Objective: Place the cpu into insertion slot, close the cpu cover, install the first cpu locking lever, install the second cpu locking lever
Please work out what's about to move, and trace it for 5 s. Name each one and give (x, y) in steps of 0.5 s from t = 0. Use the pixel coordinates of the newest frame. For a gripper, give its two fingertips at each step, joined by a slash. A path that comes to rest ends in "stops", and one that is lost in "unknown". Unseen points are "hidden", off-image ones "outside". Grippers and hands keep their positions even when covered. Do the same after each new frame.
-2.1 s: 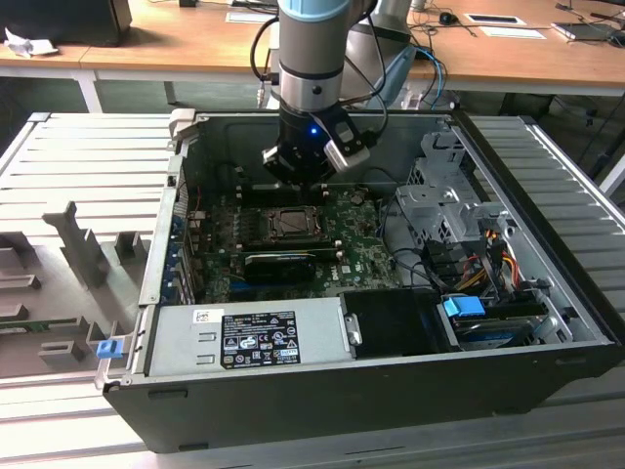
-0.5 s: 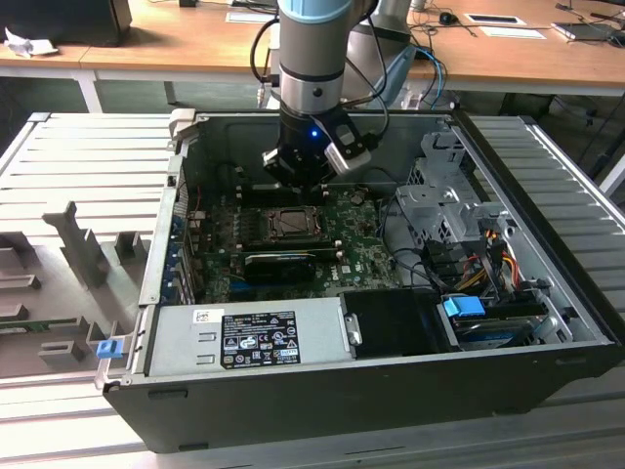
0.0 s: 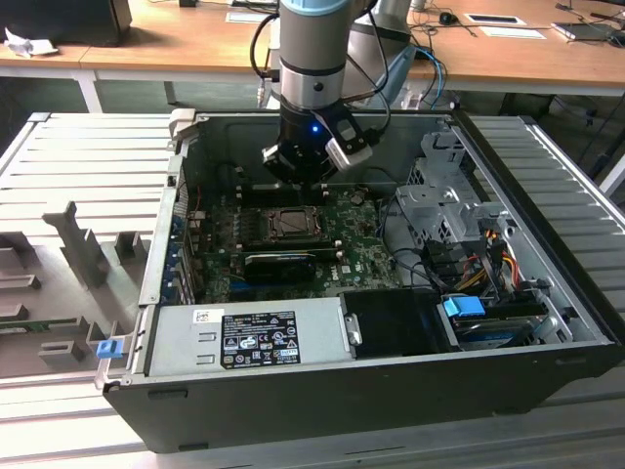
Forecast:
gripper: (308, 209)/(308, 209) (309, 213)/(309, 213) (310, 219)/(310, 219) (311, 226)/(310, 226) (312, 236)/(312, 236) (309, 239)/(308, 239) stops

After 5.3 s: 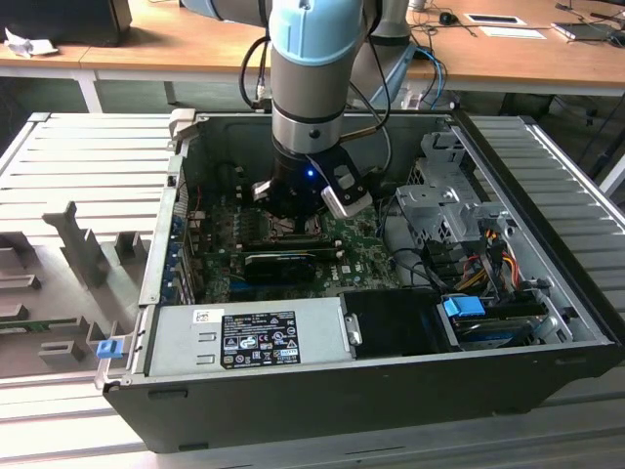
gripper: (304, 242)/(304, 243) (303, 243)/(303, 243) (299, 245)/(298, 245) (293, 245)/(293, 245) (288, 247)/(288, 248) (281, 248)/(281, 248) (280, 248)/(279, 248) (279, 248)/(278, 248) (279, 248)/(278, 248) (278, 251)/(277, 251) (276, 253)/(275, 253)

